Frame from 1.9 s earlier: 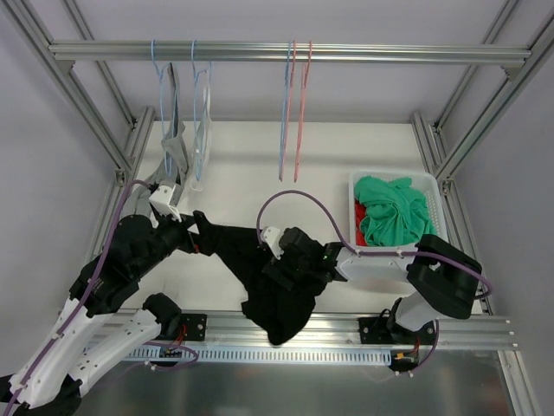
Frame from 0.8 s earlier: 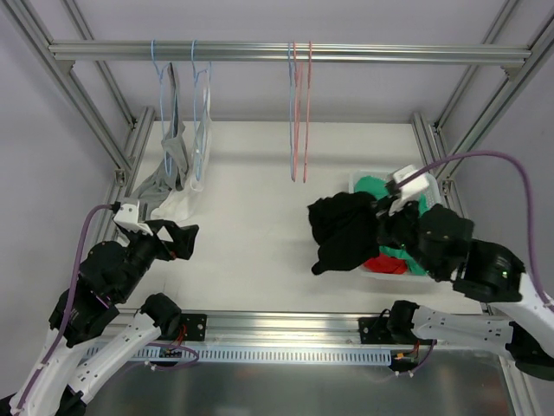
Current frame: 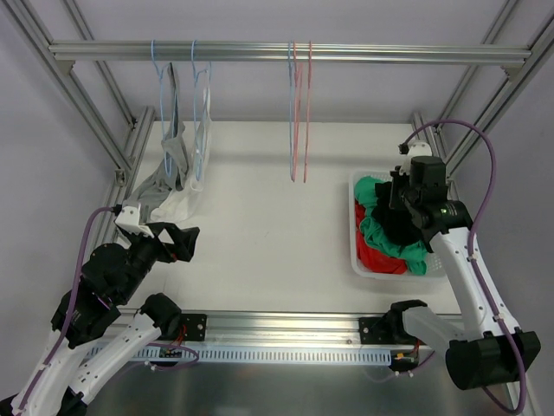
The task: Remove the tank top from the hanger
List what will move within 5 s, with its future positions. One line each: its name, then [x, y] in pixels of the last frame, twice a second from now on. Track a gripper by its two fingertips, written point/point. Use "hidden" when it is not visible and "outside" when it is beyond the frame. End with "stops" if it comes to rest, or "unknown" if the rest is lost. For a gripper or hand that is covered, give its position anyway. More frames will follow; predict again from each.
white tank top: [189, 173] [189, 173] [189, 173] [189, 173] [189, 173] [189, 173] [189, 173] [189, 173] [189, 173] [203, 164] [222, 187]
blue wire hanger: [200, 113] [200, 113] [200, 113] [200, 113] [200, 113] [200, 113] [200, 113] [200, 113] [200, 111] [206, 104] [221, 166]
white plastic laundry basket: [400, 224] [400, 224] [405, 225] stops
robot's left gripper: [165, 222]/[197, 227] [166, 223]/[198, 228] [166, 224]/[197, 230] [167, 225]/[198, 231] [167, 225]/[198, 231] [159, 215]/[192, 219] [160, 139]/[201, 139] [185, 103]/[209, 103] [199, 104]/[200, 104] [205, 97]/[206, 97] [207, 170]/[207, 170]
robot's right gripper: [395, 193]/[395, 193] [369, 191]/[369, 191] [392, 213]/[392, 213] [387, 212]/[390, 213] [369, 214]/[371, 214] [363, 208]/[389, 212] [383, 191]/[414, 195] [359, 206]/[380, 201] [355, 214]/[371, 208] [355, 215]/[371, 208] [350, 229]/[364, 218]

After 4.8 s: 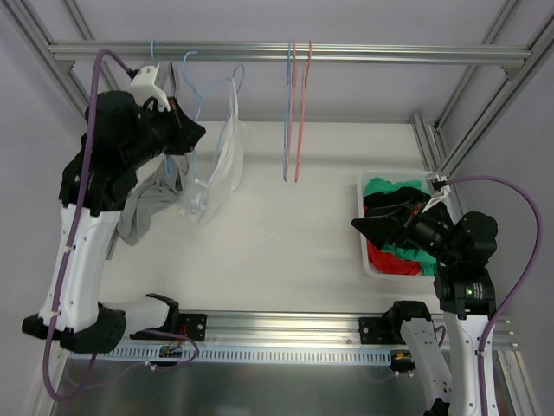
white tank top: [217, 165] [228, 222] [233, 253] [232, 256] [233, 255] [246, 249] [262, 243] [270, 263] [275, 273] stops
blue wire hanger: [212, 128] [235, 225] [248, 271] [250, 268] [252, 265] [255, 263] [279, 217] [294, 151] [254, 175] [248, 157] [272, 102]
robot's left gripper: [204, 128]/[205, 128] [227, 239]/[227, 239] [241, 275]/[242, 275] [244, 268]/[244, 268] [246, 264]/[247, 264] [247, 265]/[248, 266] [248, 235]/[248, 236] [287, 169]/[287, 170] [219, 200]/[219, 200] [254, 151]/[254, 151] [270, 95]/[271, 95]
robot's right gripper: [353, 219]/[369, 210] [340, 248]/[351, 236] [306, 263]/[318, 256] [294, 253]/[304, 246] [295, 250]/[298, 248] [330, 220]/[330, 220] [345, 201]/[345, 201] [312, 242]/[312, 242] [300, 271]/[319, 257] [310, 266]/[330, 252] [312, 267]/[333, 253]

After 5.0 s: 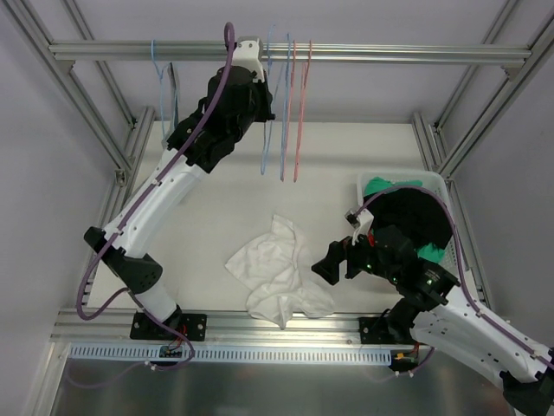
white tank top: [277, 274] [277, 274] [276, 274] [273, 272] [295, 264] [361, 222] [395, 205] [395, 215] [392, 219] stops
blue wire hanger: [272, 101] [277, 107] [282, 110] stops
robot's left gripper: [270, 96]/[271, 96] [278, 112]/[282, 112] [197, 138]/[234, 136] [167, 196]/[202, 195] [157, 217]/[192, 216] [153, 218]/[188, 217] [152, 219]/[187, 217] [147, 216]/[182, 214] [115, 153]/[158, 146] [132, 94]/[172, 88] [161, 105]/[168, 104]
robot's right gripper: [312, 267]/[333, 253] [310, 268]/[331, 255] [291, 282]/[313, 267] [263, 281]/[285, 263] [297, 263]/[298, 263] [386, 191]/[386, 191] [427, 152]/[427, 152] [388, 230]/[388, 230] [388, 206]/[408, 212] [375, 193]/[403, 196] [353, 213]/[373, 209]

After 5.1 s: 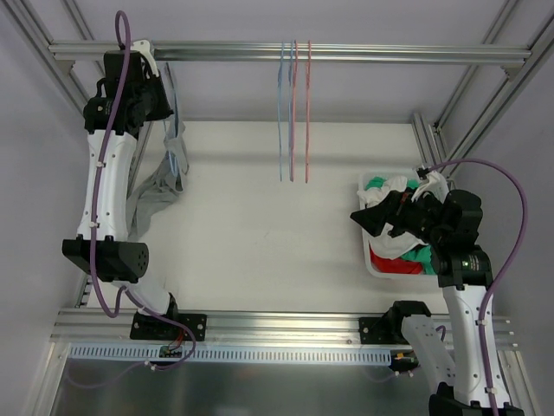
grey tank top: [158, 178] [164, 176] [185, 209] [197, 238] [197, 243] [225, 246] [245, 243] [249, 254] [248, 263] stops
blue wire hanger: [169, 108] [168, 102] [200, 179] [221, 249] [223, 264] [235, 246] [228, 172] [201, 120] [200, 153] [225, 155] [251, 118]
robot's left gripper: [168, 107]/[169, 107] [173, 97]/[174, 97] [199, 173]/[200, 173] [225, 256]/[225, 256] [227, 265]/[227, 265] [228, 264]/[228, 264] [212, 240]/[212, 241] [228, 148]/[228, 148] [192, 181]/[193, 181] [226, 159]/[227, 159] [262, 109]/[262, 109]
robot's right gripper: [353, 213]/[372, 210] [352, 214]/[371, 210] [346, 221]/[361, 215] [300, 259]/[310, 245] [268, 237]/[274, 232] [308, 208]/[308, 208] [326, 201]/[326, 201] [287, 248]/[287, 248] [248, 252]/[251, 249] [279, 239]/[303, 218] [316, 256]/[337, 234]

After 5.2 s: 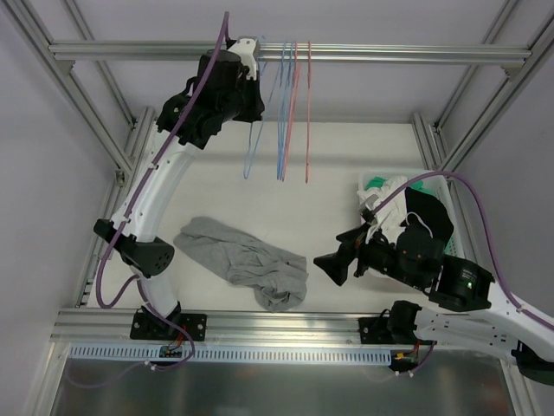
grey tank top: [248, 263] [248, 263] [245, 262] [235, 259] [225, 252] [343, 218] [414, 189] [421, 223] [414, 232] [411, 229] [411, 227]
robot's left gripper: [264, 107]/[264, 107] [262, 114]/[267, 115] [201, 118]/[239, 120] [140, 199]/[178, 196] [122, 231]/[158, 221] [118, 233]/[154, 221] [118, 233]/[153, 222] [119, 233]/[155, 222] [125, 230]/[160, 221] [127, 230]/[162, 221] [134, 219]/[171, 211]
robot's right gripper: [315, 258]/[337, 237] [311, 265]/[333, 243] [285, 280]/[306, 258] [269, 281]/[270, 280] [253, 258]/[254, 257] [344, 188]/[345, 187] [433, 172]/[435, 172] [428, 205]/[430, 205] [394, 227]/[396, 228] [385, 212]/[407, 221] [398, 195]/[431, 203]

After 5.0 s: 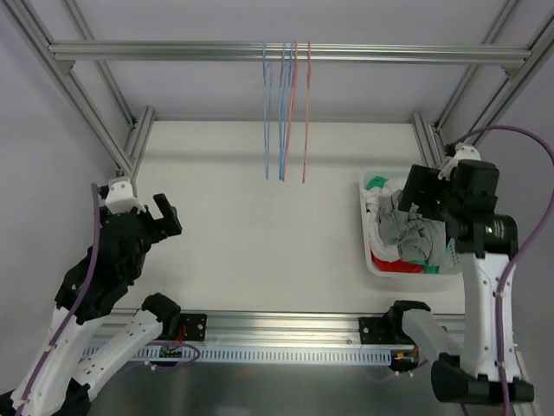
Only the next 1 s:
robot's left gripper: [137, 215]/[174, 207] [130, 217]/[167, 209] [133, 232]/[169, 227]
robot's right gripper: [402, 197]/[437, 204] [418, 246]/[460, 246] [414, 258]/[455, 260]

